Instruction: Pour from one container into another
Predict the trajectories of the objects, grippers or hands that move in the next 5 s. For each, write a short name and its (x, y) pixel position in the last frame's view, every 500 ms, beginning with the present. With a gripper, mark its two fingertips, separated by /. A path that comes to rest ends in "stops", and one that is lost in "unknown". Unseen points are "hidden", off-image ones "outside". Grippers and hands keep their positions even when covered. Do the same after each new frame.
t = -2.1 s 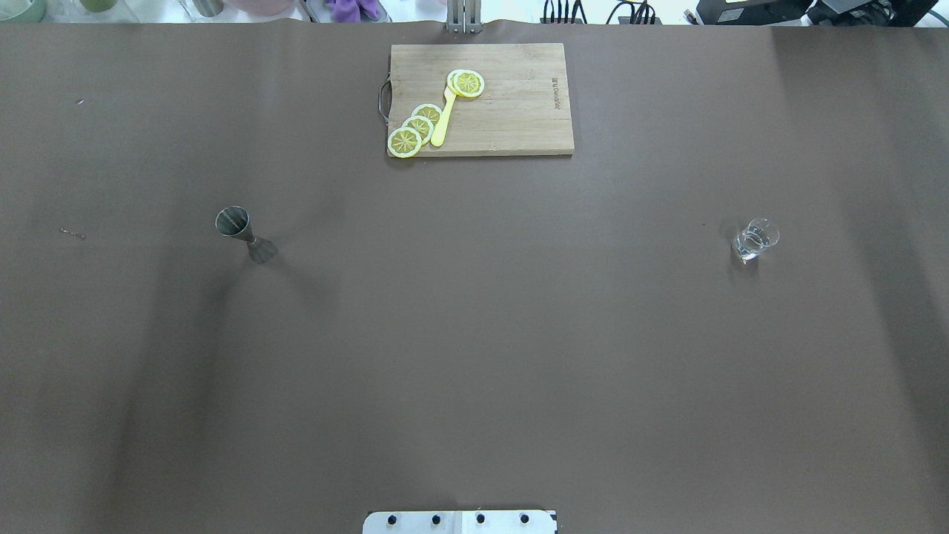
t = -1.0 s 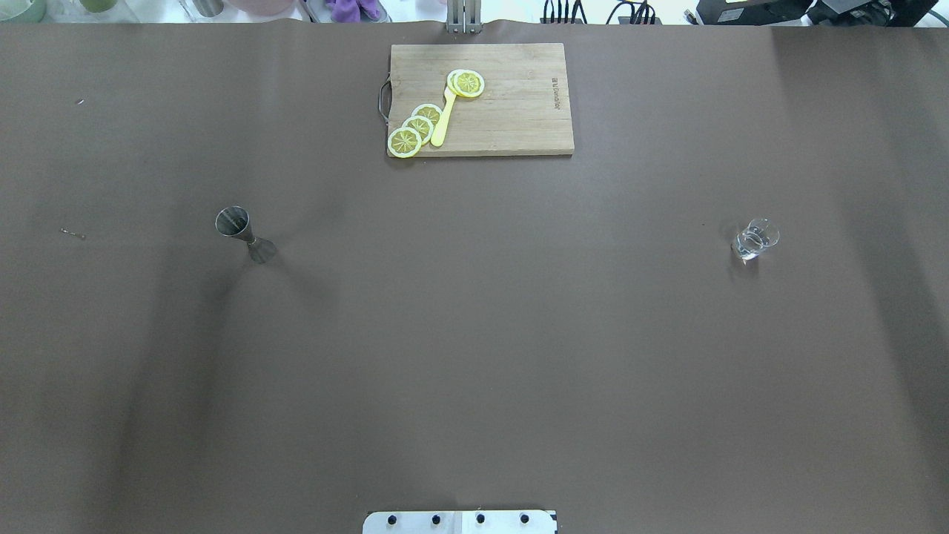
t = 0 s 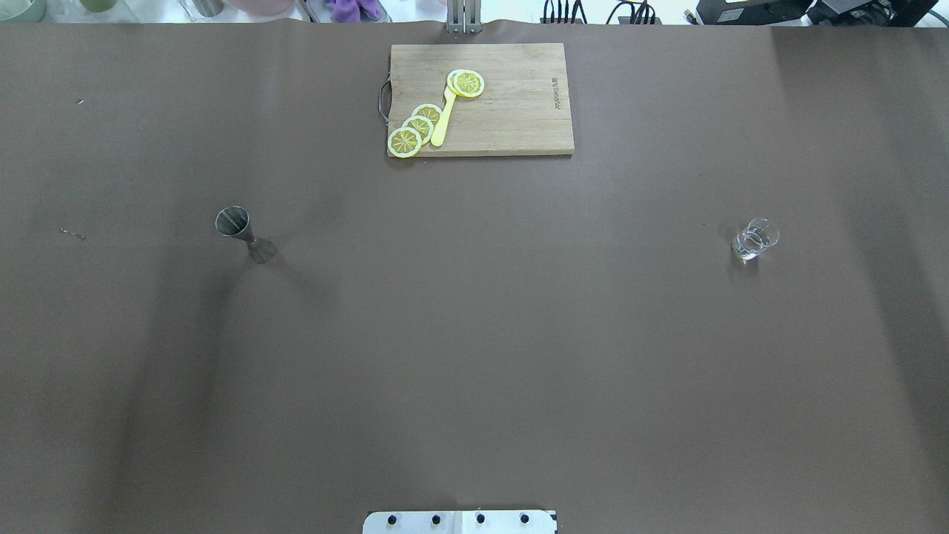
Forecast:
robot's left gripper: outside outside outside outside outside outside outside/(9, 171) (105, 234)/(170, 232) (180, 247)/(245, 248) (195, 262)/(258, 262) (202, 274)/(263, 269)
robot's right gripper: outside outside outside outside outside (945, 215)/outside (942, 222)/outside (924, 220)/outside (919, 225)/(945, 207) (917, 243)/(937, 217) (905, 268)/(924, 235)

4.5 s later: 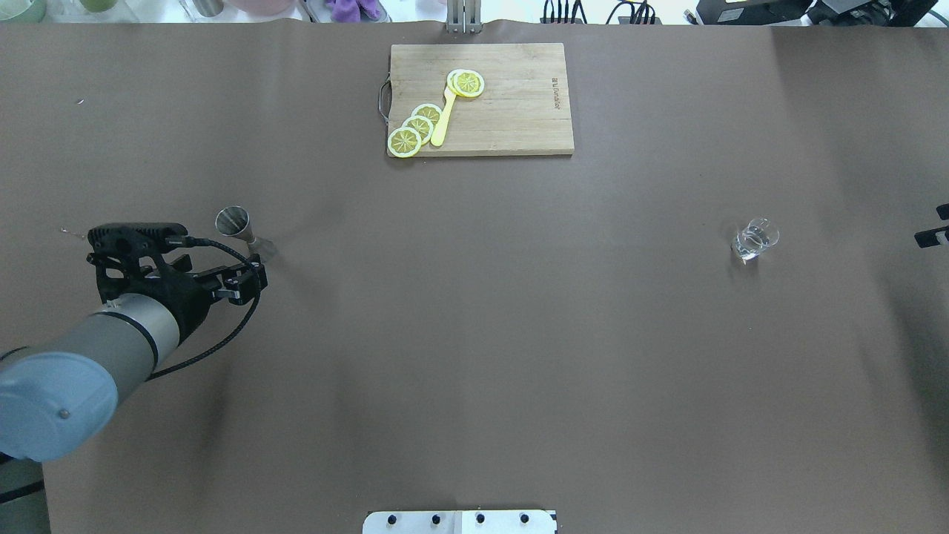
robot's left gripper: (194, 260)/(257, 260) (201, 275)/(263, 270) (211, 265)/(270, 257) (225, 266)/(282, 258) (218, 262)/(275, 254) (211, 251)/(267, 242) (225, 238)/(280, 228) (227, 230)/(277, 221) (232, 225)/(268, 220) (236, 230)/(271, 224) (237, 234)/(272, 227)
robot's right gripper: (918, 241)/(938, 215) (908, 267)/(927, 235) (865, 271)/(883, 231) (812, 248)/(831, 201) (805, 233)/(827, 185) (803, 242)/(824, 196) (805, 252)/(825, 208) (785, 258)/(803, 216) (772, 257)/(790, 216) (761, 257)/(779, 217) (757, 258)/(774, 217)

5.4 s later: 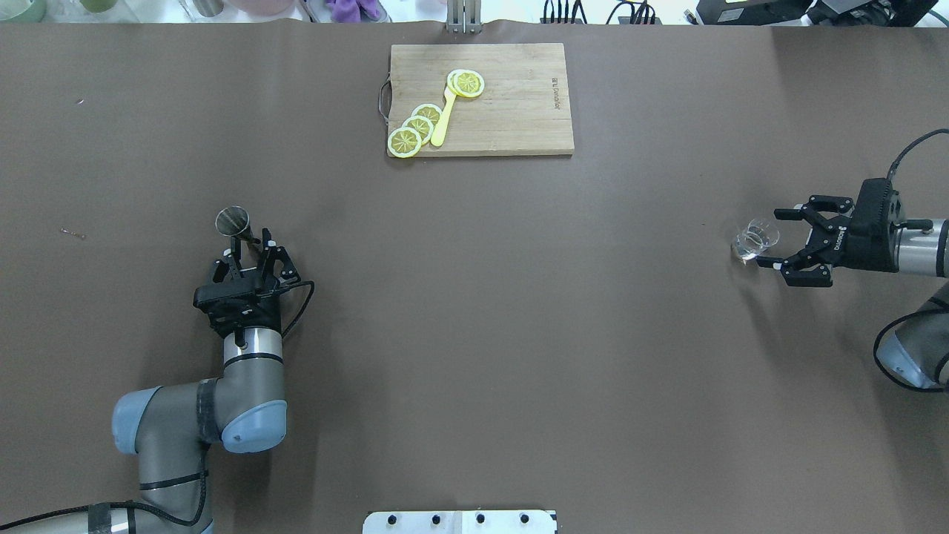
steel jigger: (246, 236) (246, 236) (246, 236) (246, 236) (252, 222) (259, 206) (286, 193) (364, 186) (413, 195) (434, 214) (446, 235)
robot's left gripper: (238, 237)/(270, 231) (239, 234)/(265, 230) (239, 232)/(264, 227) (239, 227)/(261, 223) (245, 217)/(258, 215) (239, 195)/(252, 194) (282, 188)/(295, 191) (369, 190)/(381, 195) (420, 189)/(430, 198) (440, 221)/(448, 232) (445, 238)/(453, 248)
robot's right gripper: (756, 259)/(773, 215) (750, 254)/(766, 211) (746, 252)/(763, 209) (742, 251)/(758, 209) (740, 254)/(755, 212) (738, 257)/(754, 216) (738, 258)/(752, 220) (737, 255)/(748, 223) (736, 250)/(744, 228) (734, 249)/(743, 226) (728, 241)/(737, 218)

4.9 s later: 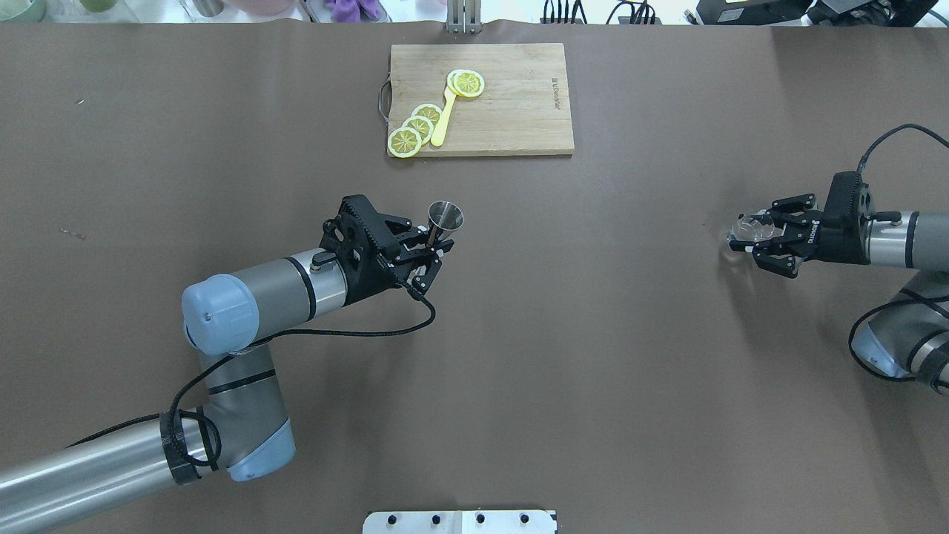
steel jigger: (443, 230) (453, 253) (462, 276) (476, 287) (491, 288) (498, 290) (496, 291) (495, 293) (493, 294) (491, 290) (488, 283)
small clear glass measuring cup: (750, 233) (738, 218) (727, 203) (715, 191) (703, 186) (688, 181) (677, 181) (666, 181) (660, 184) (659, 193) (654, 196)
robot's left gripper: (445, 233)/(453, 243) (446, 258)/(452, 269) (456, 286)/(462, 298) (485, 292)/(491, 304) (499, 292)/(504, 304) (504, 292)/(510, 304) (503, 291)/(508, 304) (503, 290)/(508, 304) (504, 290)/(509, 303) (501, 288)/(507, 302) (496, 276)/(502, 290)
robot's right gripper: (730, 244)/(738, 221) (721, 229)/(730, 206) (707, 216)/(716, 193) (692, 205)/(702, 182) (683, 202)/(693, 179) (666, 195)/(676, 172) (653, 198)/(661, 172) (638, 200)/(645, 173) (637, 207)/(643, 179) (639, 216)/(644, 188) (635, 220)/(638, 190)

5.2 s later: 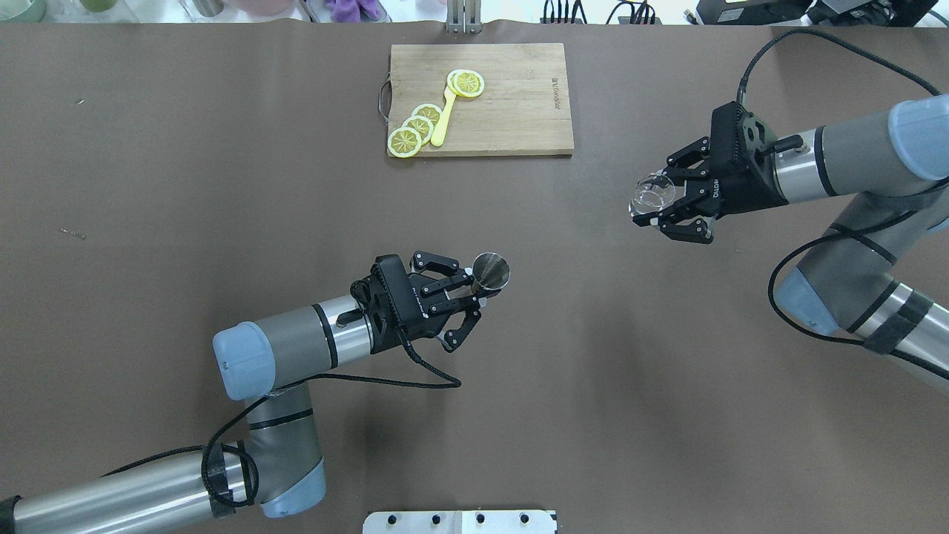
small clear glass measuring cup: (652, 197) (652, 193) (647, 191) (645, 188) (628, 200) (592, 224) (572, 228) (560, 227) (548, 230) (538, 240) (532, 244)
robot's right gripper: (634, 220)/(638, 190) (633, 215)/(637, 185) (628, 215)/(631, 185) (630, 210)/(635, 179) (612, 229)/(618, 197) (584, 253)/(584, 217) (567, 257)/(565, 221) (558, 258)/(556, 222) (550, 263)/(547, 227) (544, 273)/(542, 237) (540, 279)/(539, 242)

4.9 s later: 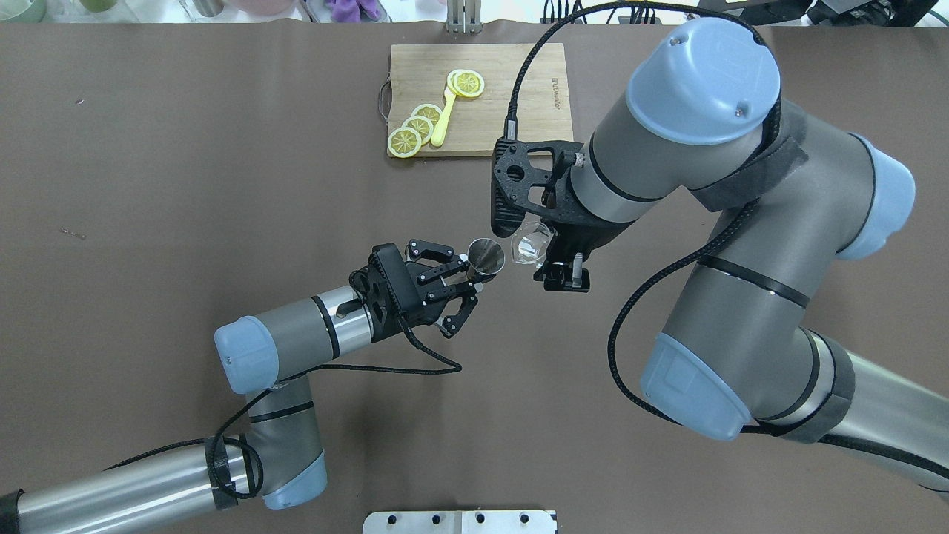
small clear glass measuring cup: (534, 245) (526, 244) (517, 242) (504, 237) (501, 236) (500, 246) (502, 252) stops
robot's right gripper: (541, 277)/(539, 241) (538, 280)/(537, 244) (536, 277)/(535, 241) (515, 267)/(515, 232) (518, 266)/(516, 230) (519, 272)/(514, 236) (522, 276)/(516, 240) (527, 275)/(520, 239) (531, 271)/(523, 235) stops

